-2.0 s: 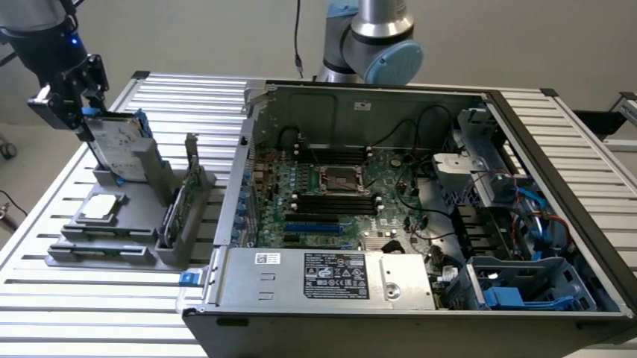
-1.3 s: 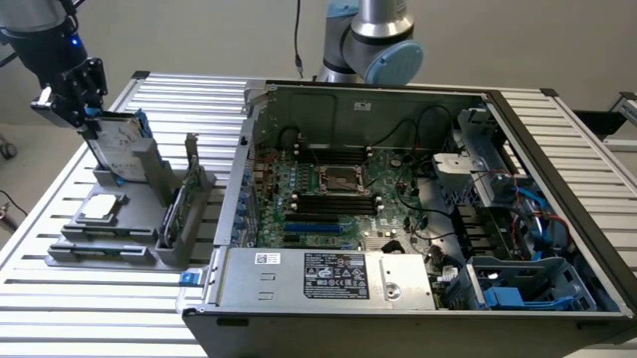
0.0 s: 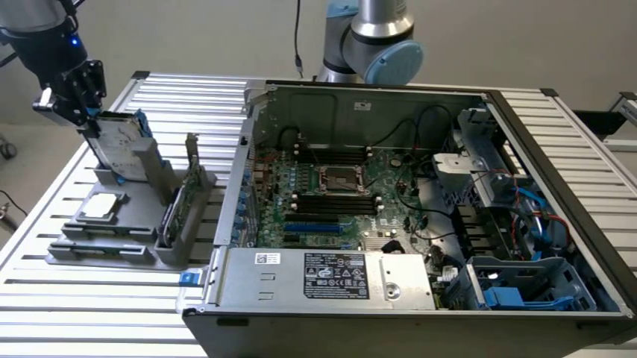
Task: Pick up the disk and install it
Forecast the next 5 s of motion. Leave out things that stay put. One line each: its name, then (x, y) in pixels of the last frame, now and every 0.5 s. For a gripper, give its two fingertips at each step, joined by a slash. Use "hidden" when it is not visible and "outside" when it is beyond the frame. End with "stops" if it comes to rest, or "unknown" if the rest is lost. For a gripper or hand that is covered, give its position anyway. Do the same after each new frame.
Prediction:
hard disk in blue caddy: (123, 147) (123, 148) (123, 148) (123, 148) (123, 148) (123, 148) (123, 148) (122, 145) (116, 135) (110, 125) (104, 114)
gripper: (102, 129)/(96, 138) (102, 130)/(96, 139) (102, 130)/(95, 139) (102, 130)/(95, 139) (103, 130)/(96, 139) (103, 130)/(96, 139) (103, 130)/(96, 139) (101, 127)/(94, 136) (95, 116)/(88, 125) (88, 105)/(81, 114) (81, 94)/(73, 103)

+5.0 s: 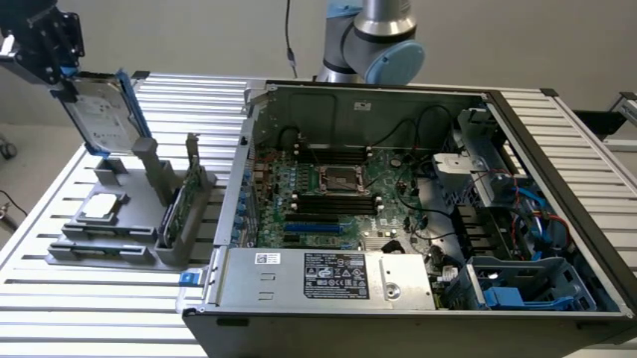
hard disk in blue caddy: (104, 114) (97, 103) (95, 91) (95, 80) (103, 72) (112, 64) (120, 56) (129, 49) (139, 45) (153, 43) (168, 44)
gripper: (81, 94)/(73, 103) (74, 82)/(65, 91) (69, 69)/(60, 78) (69, 57)/(60, 66) (73, 45)/(63, 54) (80, 35)/(71, 44) (89, 28)/(80, 38) (100, 23)/(91, 32) (111, 18)/(103, 28) (124, 15)/(116, 25) (139, 14)/(132, 25)

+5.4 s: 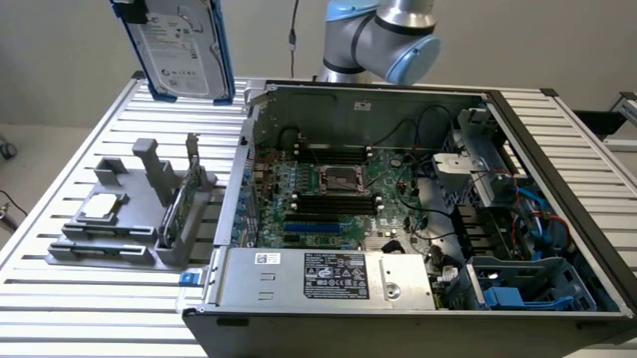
hard disk in blue caddy: (179, 45) (188, 51) (196, 57) (205, 64) (220, 69) (235, 74) (250, 79) (266, 84) (283, 88) (300, 91) (316, 95)
gripper: (149, 17)/(142, 28) (156, 22)/(149, 34) (165, 28)/(158, 40) (175, 35)/(168, 48) (185, 42)/(179, 55) (198, 49)/(192, 62) (216, 53)/(211, 67) (234, 57)/(230, 71) (251, 60)/(248, 75) (269, 64)/(266, 79) (287, 68)/(284, 84)

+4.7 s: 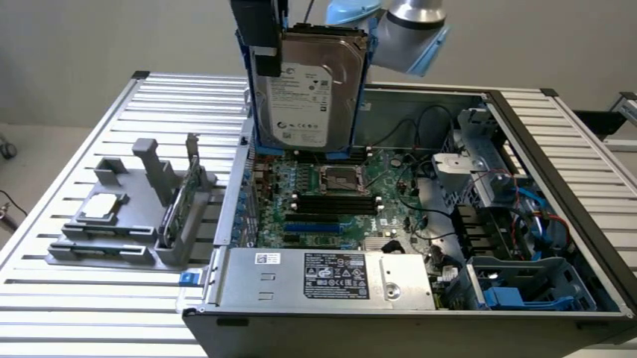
hard disk in blue caddy: (307, 92) (322, 96) (341, 100) (363, 105) (387, 114) (411, 122) (435, 131) (459, 139) (479, 152) (497, 165) (515, 178)
gripper: (276, 66)/(273, 81) (294, 70)/(292, 86) (314, 75)/(313, 91) (335, 80)/(335, 97) (358, 87)/(359, 104) (381, 93)/(383, 111) (405, 101)/(408, 119) (426, 111)/(431, 130) (448, 121)/(454, 142) (469, 134)/(476, 156) (487, 148)/(495, 172)

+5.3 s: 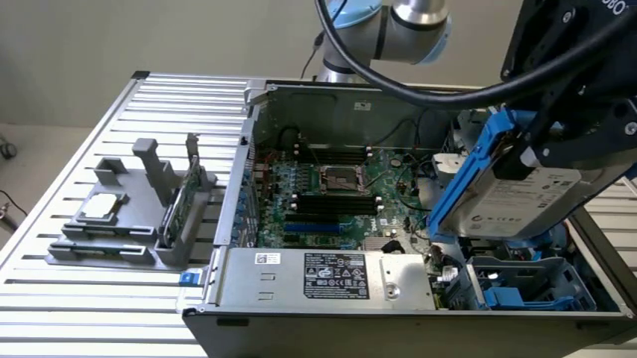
hard disk in blue caddy: (527, 186) (540, 200) (553, 213) (559, 220) (563, 225) (568, 230) (567, 230) (564, 226) stops
gripper: (498, 158)/(507, 182) (515, 172)/(525, 198) (532, 182)/(543, 208) (549, 190)/(562, 216) (559, 196)/(572, 222) (560, 202)/(573, 227) (558, 199)/(571, 224) (556, 195)/(569, 219) stops

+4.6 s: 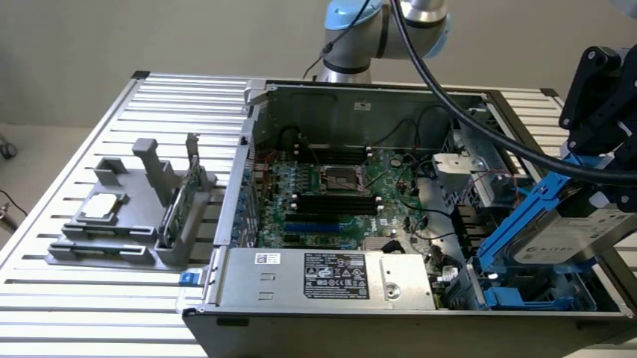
hard disk in blue caddy: (563, 224) (563, 225) (563, 227) (564, 229) (564, 230) (562, 231) (560, 233) (559, 235) (557, 238) stops
gripper: (556, 194)/(569, 218) (555, 195)/(569, 219) (554, 197)/(567, 221) (556, 199)/(570, 223) (556, 201)/(569, 224) (555, 202)/(568, 226) (554, 204)/(567, 227) (552, 207)/(565, 230) (551, 208)/(564, 232) stops

